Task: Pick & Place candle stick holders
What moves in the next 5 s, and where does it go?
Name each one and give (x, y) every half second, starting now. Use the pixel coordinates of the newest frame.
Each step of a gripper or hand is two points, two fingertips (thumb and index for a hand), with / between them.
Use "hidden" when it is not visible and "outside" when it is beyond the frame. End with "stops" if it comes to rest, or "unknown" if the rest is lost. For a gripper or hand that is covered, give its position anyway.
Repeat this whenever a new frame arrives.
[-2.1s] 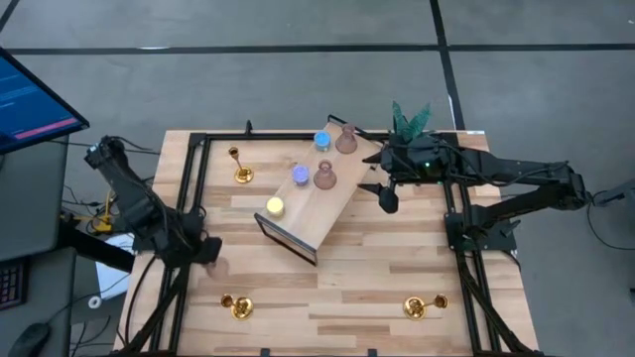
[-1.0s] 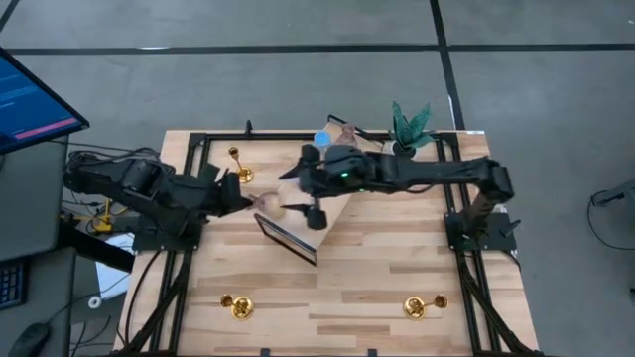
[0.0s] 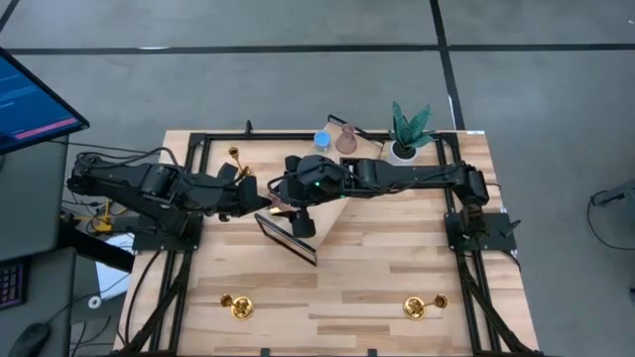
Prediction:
pink glass candle holder: (277, 200) (278, 201) (279, 201) (281, 202) (284, 204) (287, 206) (291, 209) (296, 212) hidden hidden (379, 156)
robot's left gripper: (269, 203)/(270, 202) (271, 204)/(271, 204) (270, 203)/(272, 202) (267, 199)/(269, 198) (267, 199)/(270, 198) (267, 196)/(270, 196) (267, 194)/(270, 194) (267, 193)/(270, 193) (268, 193)/(270, 192) (260, 195)/(261, 195) (251, 187)/(251, 187)
robot's right gripper: (273, 213)/(271, 193) (276, 208)/(275, 201) (276, 204)/(276, 197) (274, 202)/(273, 195) (276, 205)/(275, 198) (286, 203)/(287, 197) (298, 204)/(299, 198) (294, 211)/(295, 206) (291, 213)/(291, 213) (306, 205)/(306, 205) (356, 186)/(357, 182)

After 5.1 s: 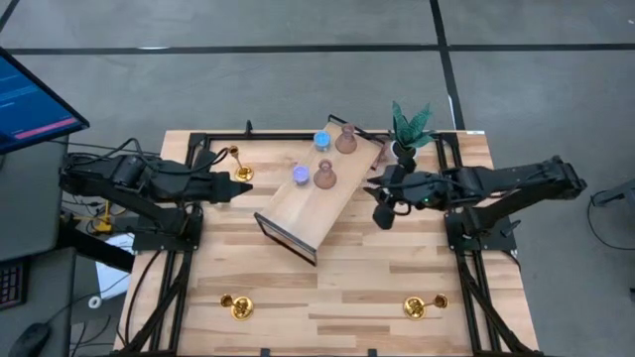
robot's left gripper: (251, 186)/(251, 186) (251, 186)/(251, 186) (251, 184)/(251, 184) (256, 175)/(261, 176) (254, 160)/(261, 159) (254, 153)/(261, 151) (254, 152)/(261, 150) (255, 155)/(263, 154) (255, 154)/(263, 153) (260, 163)/(266, 164) (263, 174)/(268, 178)
robot's right gripper: (363, 188)/(366, 182) (385, 177)/(393, 166) (399, 154)/(410, 145) (405, 101)/(422, 91) (381, 64)/(396, 56) (381, 84)/(394, 76) (403, 64)/(417, 55) (432, 95)/(448, 88) (439, 194)/(451, 189) (427, 255)/(429, 244) (469, 328)/(476, 319)

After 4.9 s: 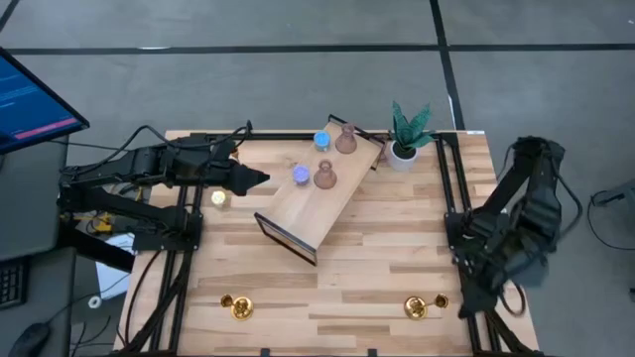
gold candlestick: (424, 305) (424, 305) (412, 309) (396, 294) (381, 279) (365, 264) (364, 267) (364, 267) (364, 265) (366, 232) (369, 192)
robot's right gripper: (461, 318)/(466, 309) (453, 343)/(462, 330) (414, 322)/(423, 308) (389, 293)/(401, 281) (384, 279)/(395, 266) (367, 267)/(379, 253) (362, 260)/(374, 246) (371, 267)/(383, 253) (365, 268)/(376, 253) (361, 254)/(364, 251) (374, 176)/(374, 176)

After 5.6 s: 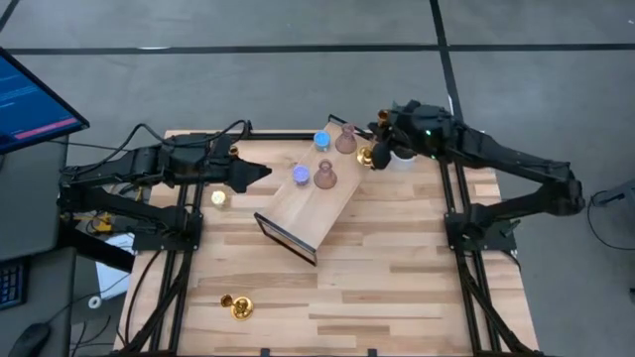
robot's right gripper: (369, 125)/(369, 125) (360, 128)/(360, 128) (355, 127)/(355, 127) (358, 131)/(361, 128) (370, 129)/(381, 115) (399, 181)/(410, 178) (404, 169)/(412, 168) (408, 167)/(412, 166) (412, 161)/(416, 160) (426, 162)/(430, 161) (420, 111)/(424, 110)

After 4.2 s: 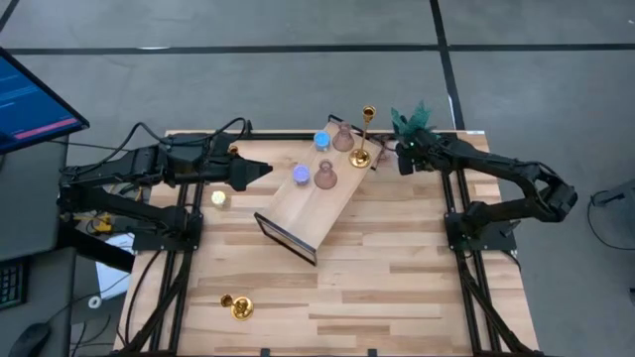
plant in white pot: (409, 135) (410, 138) (410, 139) (410, 140) (411, 141) (412, 144) (415, 154) stops
human hand: outside outside (428, 345)/(442, 338) (420, 347)/(436, 340) (408, 349)/(426, 343) (398, 351)/(419, 346) outside outside outside outside outside
robot's right gripper: (420, 160)/(424, 160) (418, 160)/(422, 160) (410, 81)/(414, 81) (381, 86)/(393, 83) (375, 120)/(389, 115) (376, 134)/(389, 130) (376, 145)/(389, 143) (377, 151)/(390, 149) (374, 154)/(386, 154) (376, 154)/(381, 154) (377, 155)/(381, 155)

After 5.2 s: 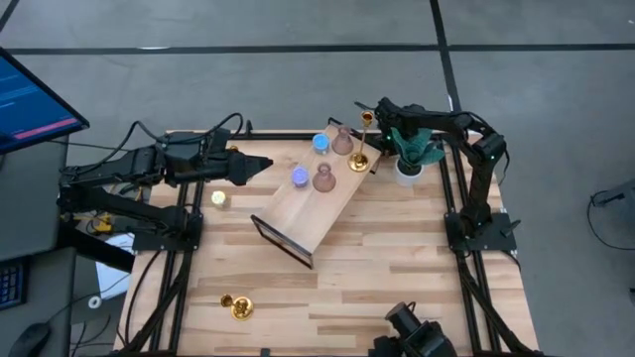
pink glass candle holder: (380, 150) (383, 150) (385, 149) (388, 145) hidden hidden hidden hidden (413, 271) (408, 272) (403, 272)
robot's left gripper: (267, 159)/(271, 161) (267, 158)/(271, 161) (267, 158)/(271, 161) (267, 158)/(271, 161) (267, 158)/(271, 161) (267, 157)/(271, 161) (268, 160)/(272, 164) (269, 166)/(272, 171) (270, 170)/(272, 175) (271, 174)/(272, 179) (271, 175)/(272, 180)
robot's right gripper: (377, 155)/(385, 154) (385, 159)/(390, 158) (385, 157)/(390, 156) (385, 151)/(391, 150) (392, 142)/(397, 141) (400, 125)/(406, 123) (402, 143)/(408, 141) (399, 214)/(404, 209) (411, 276)/(414, 268) (410, 287)/(412, 279) (410, 288)/(412, 277)

